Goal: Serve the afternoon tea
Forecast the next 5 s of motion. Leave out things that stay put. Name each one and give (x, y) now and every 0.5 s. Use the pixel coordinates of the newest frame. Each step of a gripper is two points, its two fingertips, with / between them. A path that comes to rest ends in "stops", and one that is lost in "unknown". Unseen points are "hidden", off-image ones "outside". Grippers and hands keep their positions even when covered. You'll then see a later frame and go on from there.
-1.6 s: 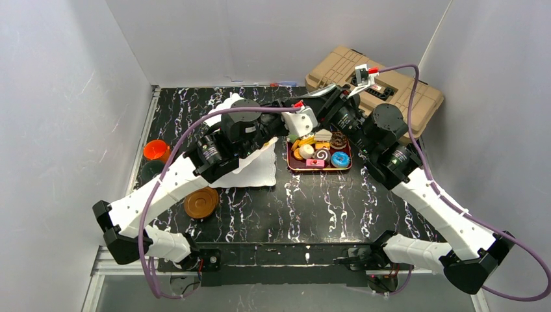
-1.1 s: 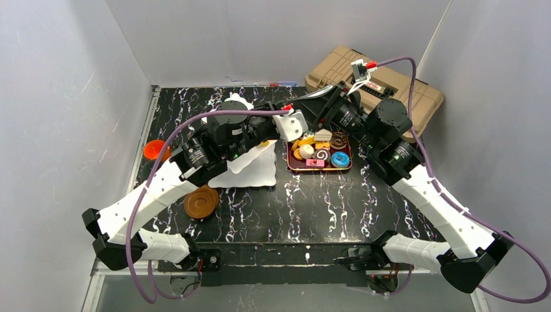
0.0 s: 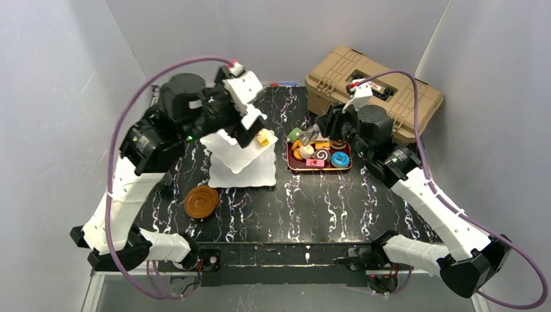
metal serving tongs: (317, 132) (324, 134) (332, 136) hidden (339, 150) hidden hidden hidden hidden hidden hidden
robot's left gripper: (246, 93)/(267, 124) (175, 111)/(205, 125) (175, 131)/(203, 140) (175, 130)/(203, 138) (175, 128)/(203, 136) (174, 126)/(202, 135) (174, 125)/(202, 134) (173, 125)/(202, 134) (172, 123)/(201, 132) stops
robot's right gripper: (317, 118)/(326, 116) (324, 133)/(334, 131) (329, 125)/(339, 124) (342, 133)/(352, 132) (340, 136)/(352, 135) (337, 135)/(350, 135) (337, 140)/(351, 139) (335, 137)/(348, 135) (331, 137)/(343, 135) (328, 141)/(340, 137) (335, 140)/(346, 138)

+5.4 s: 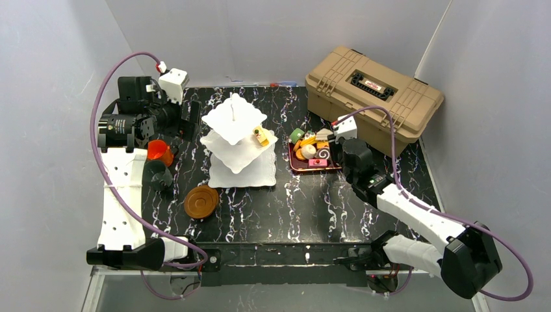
metal serving tongs: hidden hidden (324, 140) (321, 139) (317, 136) (314, 130) (312, 122) (309, 123) hidden hidden hidden
robot's right gripper: (334, 141)/(344, 138) (325, 138)/(335, 135) (319, 136)/(328, 133) (322, 128)/(332, 126) (313, 127)/(323, 124) (310, 122)/(325, 119) (318, 131)/(323, 130) (320, 131)/(330, 129) (297, 117)/(304, 115) (297, 122)/(303, 121) (301, 123)/(301, 123)

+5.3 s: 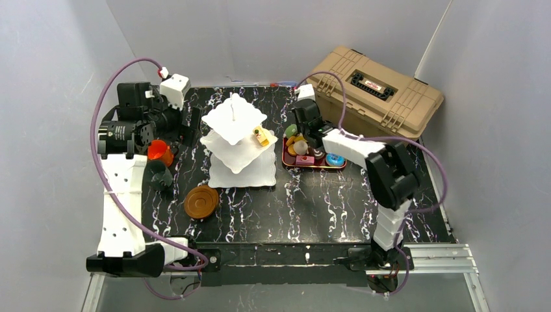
metal serving tongs: hidden (321, 96) (311, 87) (298, 81) (275, 99) (268, 125) (261, 149) (263, 148) (266, 142) (281, 125) (293, 120)
robot's left gripper: (173, 123)/(201, 133) (200, 120)/(221, 136) (257, 97)/(274, 113) (284, 74)/(300, 81) (292, 78)/(294, 79) (290, 115)/(291, 116) (284, 143)/(284, 145) (284, 140)/(284, 141) (288, 131)/(287, 133) (288, 124)/(284, 152) (280, 152)/(279, 157)
robot's right gripper: (304, 119)/(304, 119) (319, 106)/(319, 106) (313, 98)/(313, 98) (299, 95)/(299, 95) (283, 101)/(286, 98) (300, 100)/(309, 86) (287, 125)/(293, 112) (277, 147)/(280, 129) (263, 137)/(266, 127) (275, 121)/(275, 121) (282, 116)/(282, 116)

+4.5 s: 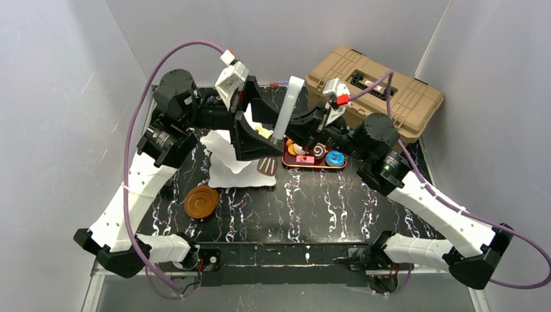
metal serving tongs: (281, 126) (292, 121) (289, 128) (287, 132) (286, 135) (285, 138) (287, 133) (293, 132) (300, 131) (307, 132) (312, 135)
robot's left gripper: (289, 122)/(285, 151) (280, 151)/(279, 158) (276, 159)/(276, 160) (272, 168)/(271, 169) (271, 169)/(271, 170) (270, 168)/(270, 170) (270, 161)/(270, 162) (267, 136)/(270, 164) (228, 98)/(253, 122) (162, 113)/(189, 111) (161, 130)/(188, 129)
robot's right gripper: (274, 122)/(274, 122) (282, 115)/(282, 115) (278, 135)/(289, 115) (278, 165)/(280, 137) (280, 144)/(284, 114) (268, 143)/(268, 121) (271, 132)/(272, 121) (272, 126)/(274, 117) (287, 115)/(295, 111) (304, 125)/(312, 122) (306, 127)/(314, 125)

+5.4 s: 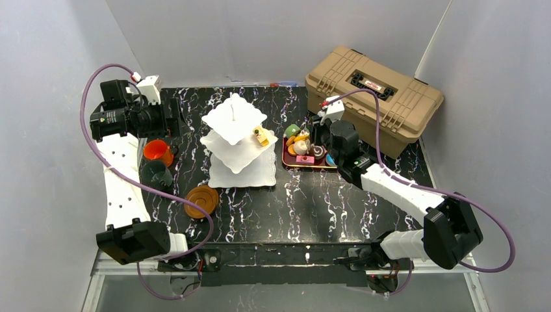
robot's right gripper: (309, 124)/(318, 122) (312, 126)/(321, 124) (310, 127)/(324, 124) (310, 128)/(323, 124) (311, 127)/(323, 124) (311, 126)/(322, 123) (313, 119)/(324, 116) (310, 111)/(320, 107) (308, 123)/(317, 120) stops

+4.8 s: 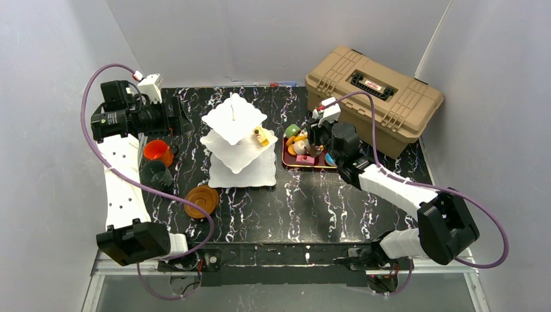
metal serving tongs: (315, 137) (313, 139) (314, 136) (317, 129) (303, 132) hidden hidden (219, 171) (218, 167) (218, 166) (222, 161)
chocolate swirl roll cake: (315, 150) (314, 151) (316, 147) (318, 138) hidden hidden hidden hidden hidden hidden hidden
robot's right gripper: (306, 124)/(317, 120) (304, 127)/(316, 122) (305, 125)/(315, 121) (312, 116)/(322, 112) (294, 125)/(304, 118) (259, 141)/(267, 131) (234, 156)/(239, 144) (220, 167)/(222, 155) (215, 166)/(217, 155) (212, 168)/(217, 149) (213, 160)/(218, 148)

